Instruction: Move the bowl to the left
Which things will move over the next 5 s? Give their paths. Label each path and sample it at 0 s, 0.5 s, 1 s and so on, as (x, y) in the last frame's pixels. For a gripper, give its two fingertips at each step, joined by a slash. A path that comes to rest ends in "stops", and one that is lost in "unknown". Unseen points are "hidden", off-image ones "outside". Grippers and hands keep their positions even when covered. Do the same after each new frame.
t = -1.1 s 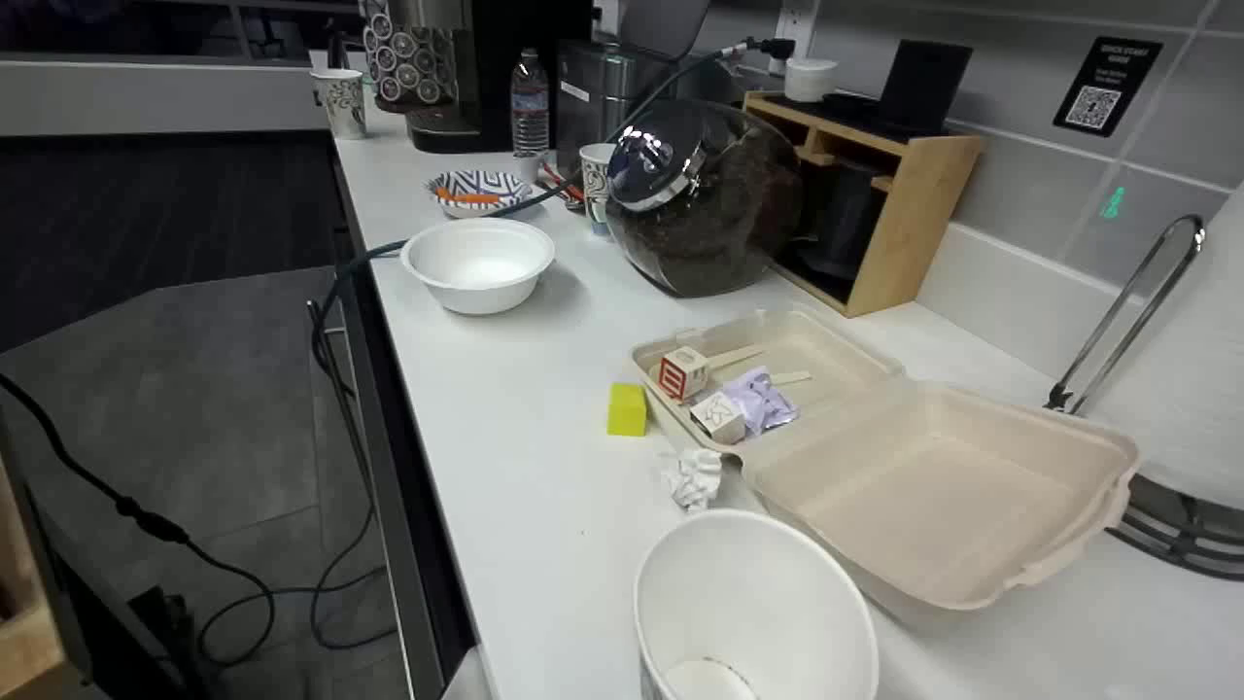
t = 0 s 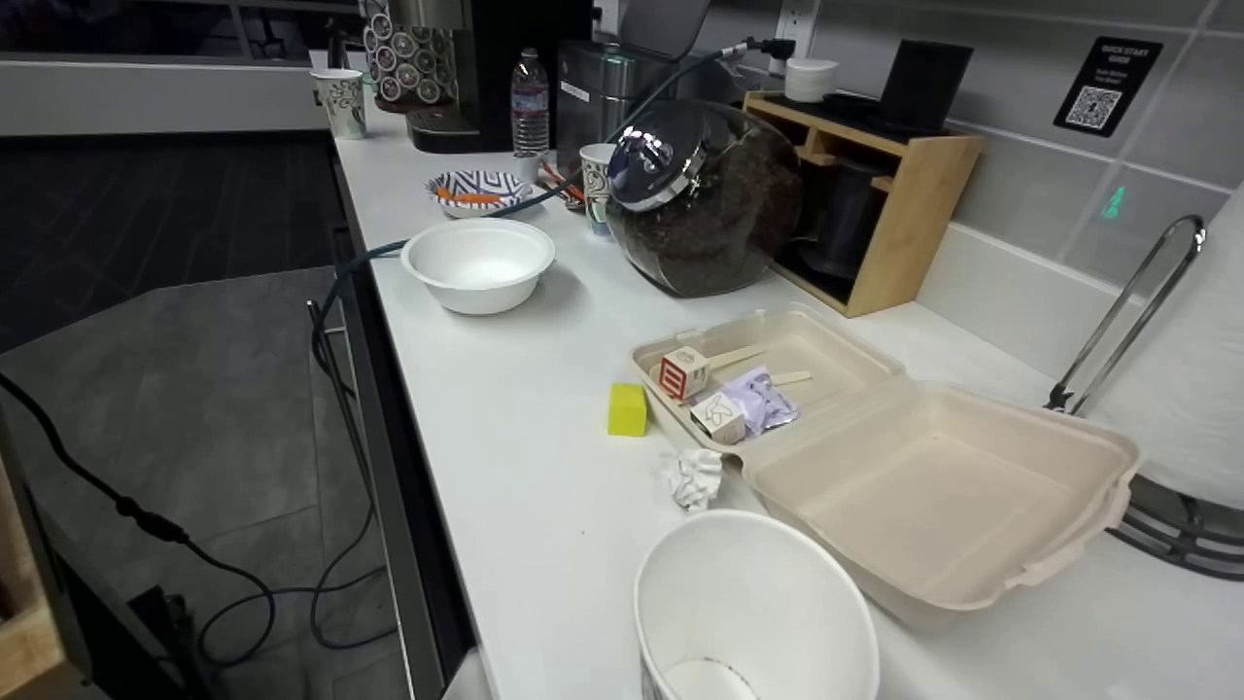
white bowl: (478, 264) (478, 264) (478, 264) (478, 264) (478, 264) (478, 264) (478, 264) (480, 253) (485, 229) (490, 206) (459, 147)
gripper: (85, 8)/outside (260, 95)/(293, 82) (301, 140)/(348, 127) (308, 163)/(379, 156) (355, 194)/(416, 186) (410, 200)/(436, 186) (423, 200)/(445, 185) (457, 226)/(464, 206) (472, 252)/(474, 241) (481, 204)/(481, 202) (457, 80)/(455, 80)

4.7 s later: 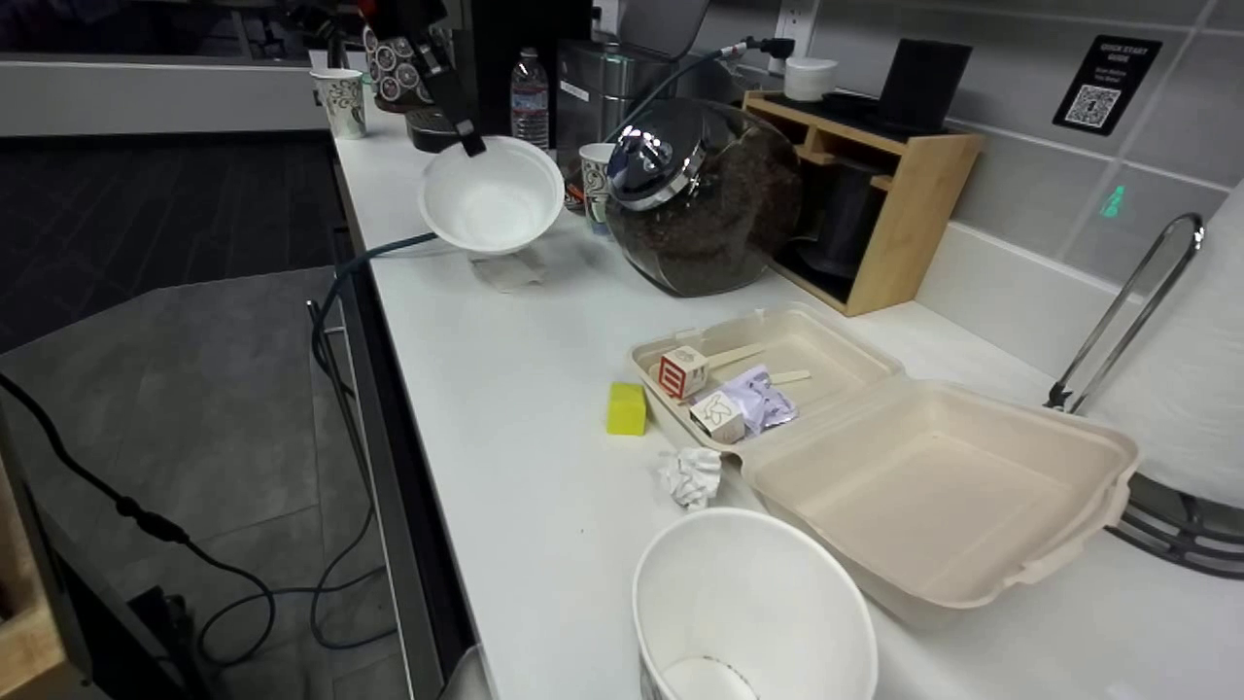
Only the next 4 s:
white bowl: (492, 194) (431, 106) (382, 42) (377, 62) (393, 105) (407, 140) stops
gripper: (480, 159)/(479, 158) (403, 28)/(401, 29) (356, 9)/(353, 10) (330, 33)/(326, 34) (360, 84)/(356, 86) (376, 113)/(365, 118) (380, 68)/(345, 77) (367, 7)/(333, 14) (360, 8)/(327, 14)

